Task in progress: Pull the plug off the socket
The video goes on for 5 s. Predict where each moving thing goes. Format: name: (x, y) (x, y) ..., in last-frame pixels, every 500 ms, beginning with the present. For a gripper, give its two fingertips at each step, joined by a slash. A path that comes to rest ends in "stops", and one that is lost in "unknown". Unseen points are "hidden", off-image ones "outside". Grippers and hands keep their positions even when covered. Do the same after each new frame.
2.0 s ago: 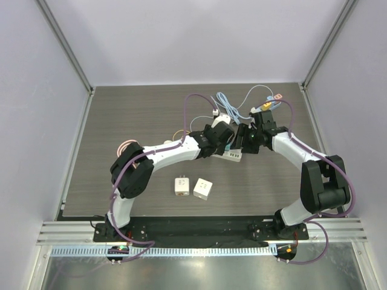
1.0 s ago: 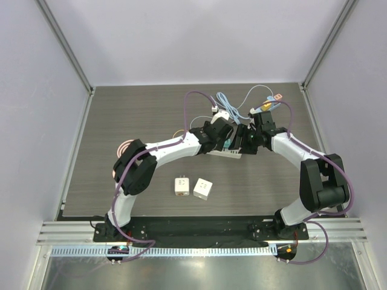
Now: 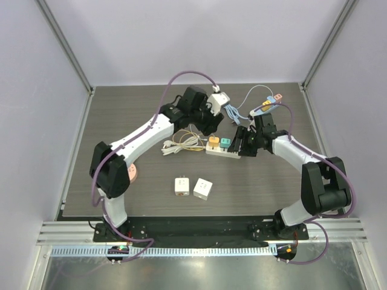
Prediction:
orange charger with yellow cable: (214, 142) (214, 142) (214, 142) (215, 143) (214, 143) (215, 145) hidden hidden hidden hidden (148, 92)
robot's left gripper: (210, 121)/(217, 130) (220, 132)/(224, 142) (216, 138)/(218, 145) (217, 138)/(219, 144) (217, 139)/(219, 145) (217, 141)/(219, 147) (218, 143)/(219, 149) (220, 138)/(222, 144) (197, 97)/(202, 103) (152, 30)/(162, 34) (144, 81)/(153, 83)

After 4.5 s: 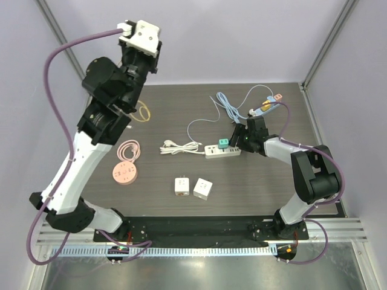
orange charger with yellow cable: hidden (148, 92) (161, 144) (159, 168) (162, 183) (165, 183) stops
robot's left gripper: (149, 29)/(159, 33) (144, 86)/(153, 88) (157, 138)/(164, 139) (154, 163)/(160, 161) (156, 178)/(164, 175) (156, 159)/(173, 154) (183, 145)/(196, 143) (208, 148)/(209, 148) (214, 147)/(214, 147) stops
robot's right gripper: (229, 144)/(241, 148) (229, 144)/(240, 148) (228, 144)/(239, 148) (227, 145)/(238, 148) (226, 145)/(237, 148) (226, 145)/(237, 148) (226, 146)/(237, 149) (231, 152)/(248, 154) (221, 141)/(239, 142) (217, 145)/(233, 146) (217, 146)/(228, 146)

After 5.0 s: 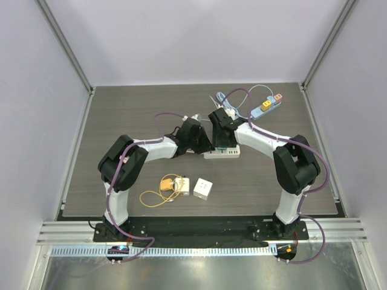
white power strip: (221, 152) (221, 152) (221, 152) (220, 152) (218, 152) (218, 152) (218, 152) (218, 152) (204, 154) (182, 158) (182, 158)
teal plug: (222, 145) (222, 145) hidden hidden (229, 199) (218, 193) (215, 191) stops
robot's left gripper: (214, 149)/(214, 149) (214, 149)/(214, 149) (214, 147)/(214, 147) (208, 147)/(208, 147) (204, 142)/(207, 142) (195, 147)/(202, 146) (198, 151)/(204, 150) (198, 148)/(205, 148) (194, 145)/(202, 145) (187, 143)/(198, 143) (186, 150)/(197, 150)
robot's right gripper: (217, 146)/(228, 146) (218, 146)/(227, 146) (218, 133)/(228, 134) (230, 157)/(240, 157) (222, 200)/(231, 200) (211, 193)/(222, 195) (222, 163)/(238, 168) (226, 149)/(239, 154) (213, 152)/(221, 154) (198, 143)/(212, 149) (248, 111)/(262, 121)

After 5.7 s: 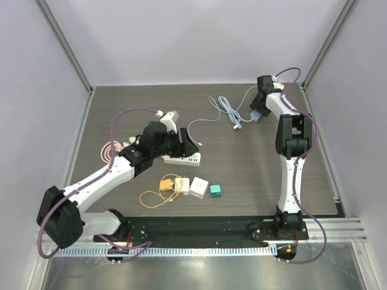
light blue power strip: (264, 109) (252, 129) (242, 137) (232, 144) (229, 146) (229, 146) (231, 147) (235, 150) (238, 154) stops
yellow plug: hidden hidden hidden (229, 144) hidden hidden hidden hidden (238, 152) stops
pink plug: hidden hidden hidden (241, 135) (241, 134) (242, 134) (244, 136) (249, 142) (253, 147) stops
light blue charger with cable: hidden hidden hidden (234, 138) hidden hidden hidden hidden (245, 149) stops
robot's left gripper: (187, 148)/(198, 148) (181, 146)/(191, 147) (179, 153)/(189, 153) (194, 153)/(204, 154) (223, 147)/(233, 152) (223, 144)/(232, 150) (229, 146)/(233, 149) (234, 149)/(237, 153) (236, 151)/(237, 156) stops
robot's right gripper: (255, 110)/(263, 115) (244, 133)/(251, 138) (222, 146)/(228, 155) (224, 135)/(240, 147) (239, 137)/(256, 144) (241, 134)/(255, 143) (246, 134)/(258, 145) (248, 135)/(260, 147) (252, 138)/(266, 148) (249, 147)/(253, 148) (245, 150)/(248, 151)

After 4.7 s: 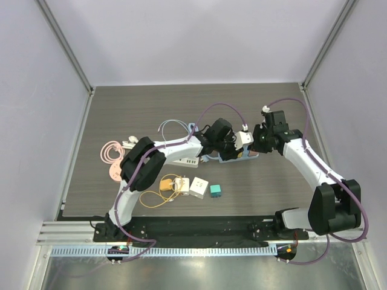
yellow plug: (238, 153) (238, 153) (237, 153) (237, 152) (243, 135) (241, 164) (237, 180) (232, 186) (236, 186) (239, 185) (239, 185)
robot's left gripper: (236, 153)/(237, 158) (236, 153)/(237, 158) (236, 152)/(238, 157) (236, 152)/(238, 157) (243, 137)/(245, 142) (241, 160)/(243, 164) (235, 180)/(239, 183) (230, 185)/(234, 187) (226, 179)/(234, 183) (236, 152)/(236, 152) (232, 156)/(232, 156)
robot's right gripper: (248, 149)/(252, 149) (244, 149)/(247, 150) (244, 150)/(246, 150) (243, 149)/(245, 150) (243, 150)/(245, 151) (242, 149)/(245, 150) (241, 149)/(247, 151) (241, 148)/(248, 150) (243, 149)/(256, 151) (251, 147)/(265, 150) (245, 134)/(263, 145)

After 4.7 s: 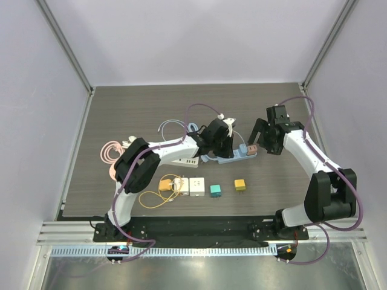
light blue power strip: (237, 156) (237, 156) (237, 156) (237, 156) (238, 155) (238, 154) (237, 152) (234, 148) (234, 149) (235, 152) (235, 153)
pink plug: (252, 149) (252, 149) (252, 149) (252, 149) (252, 148) (252, 147) (251, 145) (247, 141) (247, 141) (248, 144) (247, 145)
light blue charger with cable: (243, 149) (243, 149) (243, 149) (243, 149) (243, 147) (244, 146) (243, 145) (239, 142) (239, 142) (239, 147) (238, 147)
robot's left gripper: (233, 156)/(234, 156) (232, 154)/(232, 154) (236, 155)/(236, 155) (237, 154)/(238, 154) (238, 152)/(238, 152) (239, 150)/(239, 150) (240, 153)/(240, 153) (241, 163)/(241, 163) (227, 163)/(234, 166) (223, 155)/(232, 167) (224, 153)/(232, 164)
robot's right gripper: (250, 144)/(268, 152) (243, 133)/(259, 146) (247, 140)/(259, 153) (248, 147)/(253, 154) (248, 148)/(253, 154) (249, 144)/(253, 150) (249, 146)/(253, 152) (244, 136)/(247, 141) (245, 141)/(249, 147) (244, 144)/(248, 150) (243, 145)/(247, 150)

